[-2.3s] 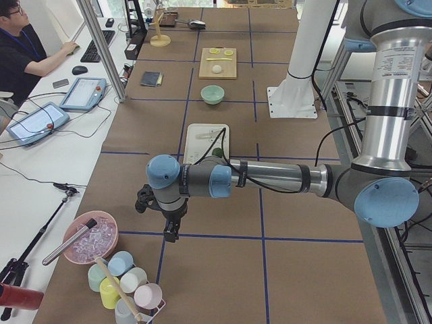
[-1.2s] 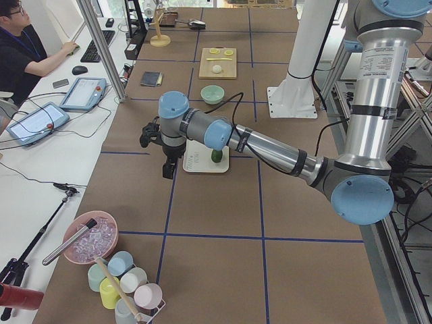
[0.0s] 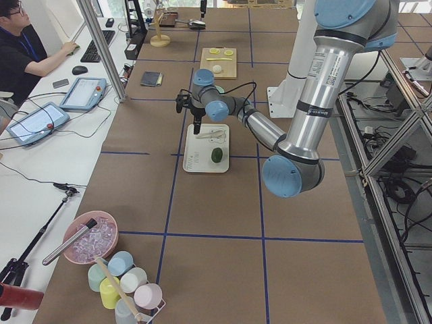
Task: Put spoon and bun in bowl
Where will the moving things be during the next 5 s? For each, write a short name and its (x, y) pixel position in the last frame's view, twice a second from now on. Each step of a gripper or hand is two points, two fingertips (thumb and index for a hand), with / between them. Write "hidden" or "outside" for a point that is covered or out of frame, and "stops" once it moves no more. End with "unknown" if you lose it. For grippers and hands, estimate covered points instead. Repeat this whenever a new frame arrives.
white spoon: (211, 135) (211, 135) (211, 135) (211, 135) (211, 135) (209, 134) (207, 129) (203, 113) (204, 104) (204, 95) (204, 92)
left gripper: (196, 134)/(197, 132) (199, 137)/(201, 134) (203, 140)/(204, 136) (205, 140)/(206, 136) (206, 139)/(206, 136) (204, 136)/(205, 134) (201, 131)/(202, 128) (199, 115)/(200, 113) (200, 107)/(200, 104) (200, 98)/(201, 95) (201, 95)/(202, 92)
right gripper: (203, 18)/(203, 16) (203, 25)/(203, 23) (204, 33)/(204, 30) (204, 36)/(204, 33) (204, 36)/(204, 34) (204, 39)/(204, 36) (205, 44)/(205, 41) (210, 55)/(211, 51) (214, 63)/(214, 59) (217, 71)/(218, 67) (218, 68)/(218, 64)
hand on the left: (72, 44)/(80, 46) (72, 44)/(80, 46) (72, 44)/(80, 46) (72, 44)/(80, 46) (72, 44)/(80, 46) (68, 51)/(75, 54) (63, 64)/(68, 68) (59, 80)/(58, 86) (47, 79)/(48, 84) (34, 78)/(38, 82) (33, 80)/(37, 83)
hand on the right: outside outside outside outside outside outside outside (59, 76)/(66, 81) (54, 70)/(59, 73) (49, 64)/(52, 65) (48, 64)/(51, 66)

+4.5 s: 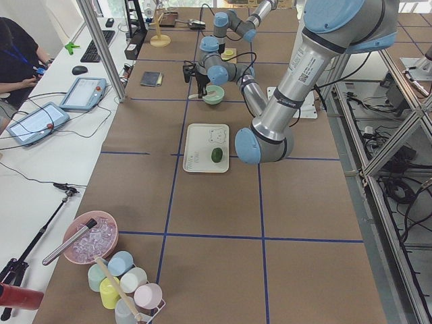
left gripper: (200, 98)/(201, 95) (201, 95)/(202, 92) (202, 92)/(202, 89) (201, 91)/(202, 87) (197, 95)/(199, 91) (193, 100)/(195, 95) (180, 110)/(183, 104) (168, 119)/(171, 113) (158, 134)/(162, 128) (150, 151)/(154, 145) (143, 168)/(147, 162)
right gripper: (217, 71)/(218, 67) (218, 68)/(218, 63) (218, 64)/(219, 60) (218, 62)/(219, 58) (217, 66)/(218, 62) (216, 69)/(217, 65) (215, 80)/(215, 76) (214, 90)/(214, 86) (211, 90)/(212, 86) (209, 86)/(209, 82) (206, 82)/(206, 78)
hand on the right: (49, 63)/(52, 65) (48, 64)/(51, 66) (47, 64)/(50, 67) (44, 66)/(47, 70) stops

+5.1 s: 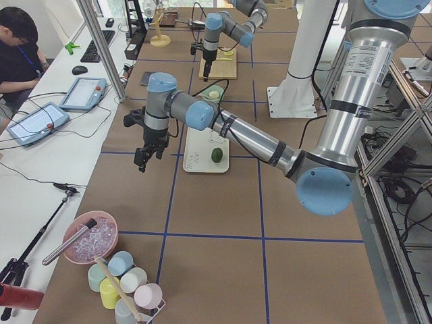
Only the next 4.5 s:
left gripper: (141, 171)/(145, 165) (148, 190)/(152, 184) (155, 208)/(159, 202) (162, 225)/(165, 220) (168, 233)/(171, 228) (173, 238)/(176, 234) (173, 241)/(176, 236) stops
right gripper: (205, 82)/(206, 78) (205, 58)/(205, 55) (204, 35)/(204, 32) (203, 14)/(203, 11) outside outside outside outside outside outside
hand on the left: (36, 79)/(41, 80) (27, 84)/(31, 87) (18, 90)/(21, 94) (10, 94)/(12, 100) (8, 94)/(10, 99) (8, 93)/(10, 99) (9, 94)/(11, 99) (9, 94)/(12, 100) (7, 93)/(10, 100) (5, 93)/(8, 99)
hand on the right: (44, 69)/(46, 73) (40, 67)/(43, 72) (37, 65)/(40, 72) (33, 63)/(37, 71) (30, 61)/(34, 69) stops

